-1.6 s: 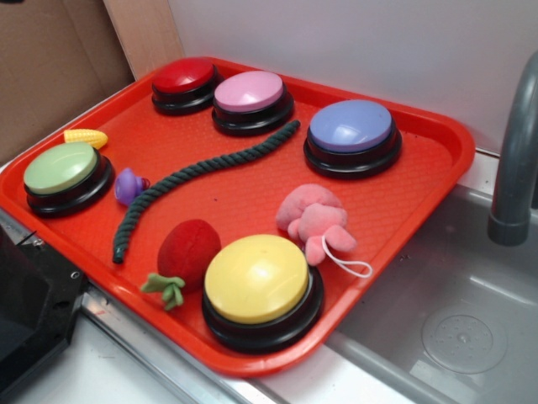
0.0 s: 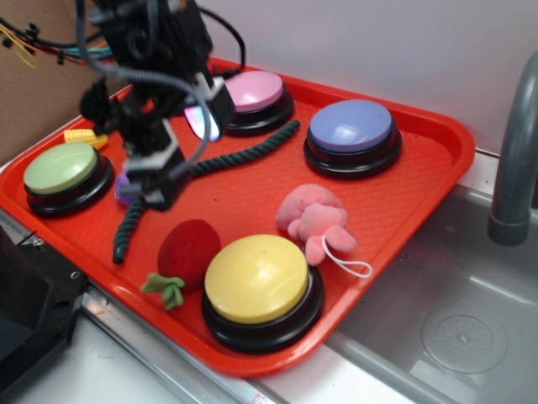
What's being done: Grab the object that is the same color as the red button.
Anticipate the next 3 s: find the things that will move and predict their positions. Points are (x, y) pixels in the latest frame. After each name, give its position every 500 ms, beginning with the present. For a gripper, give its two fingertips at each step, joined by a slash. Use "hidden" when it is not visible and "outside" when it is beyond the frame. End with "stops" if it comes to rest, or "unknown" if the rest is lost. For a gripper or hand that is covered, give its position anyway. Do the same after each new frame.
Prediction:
red plush strawberry: (186, 259) (187, 260) (188, 261) (181, 248) (170, 225) (159, 202) (102, 83)
robot's right gripper: (225, 139)/(190, 190) (225, 202)/(165, 250) (226, 220)/(172, 267) (226, 238)/(176, 280) (212, 239)/(178, 270) (192, 198)/(168, 229) (109, 73)/(105, 96)

